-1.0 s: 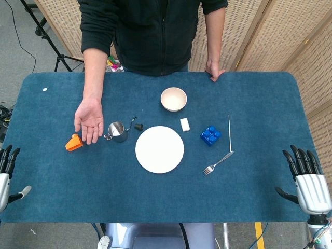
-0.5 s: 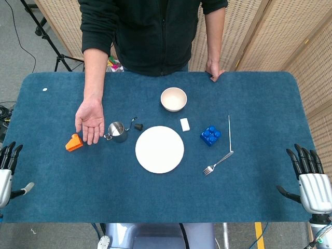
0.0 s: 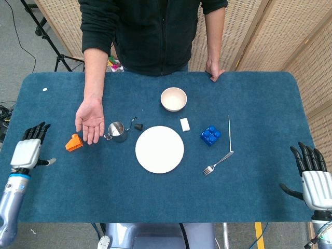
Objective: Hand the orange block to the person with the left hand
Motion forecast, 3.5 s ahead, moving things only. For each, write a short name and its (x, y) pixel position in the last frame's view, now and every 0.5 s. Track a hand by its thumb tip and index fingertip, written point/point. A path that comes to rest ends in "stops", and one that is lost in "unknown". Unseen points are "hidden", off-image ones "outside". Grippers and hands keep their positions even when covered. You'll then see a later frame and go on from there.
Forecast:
orange block: (74, 143) (74, 143) (75, 144) (67, 139) (55, 126) (80, 126) (87, 128) (87, 128)
left robot hand: (54, 160)/(50, 125) (69, 155)/(68, 131) (73, 153)/(72, 135) (67, 147)/(65, 129) (55, 136)/(52, 116) (77, 135)/(78, 111) (72, 142)/(67, 105) (58, 150)/(46, 110)

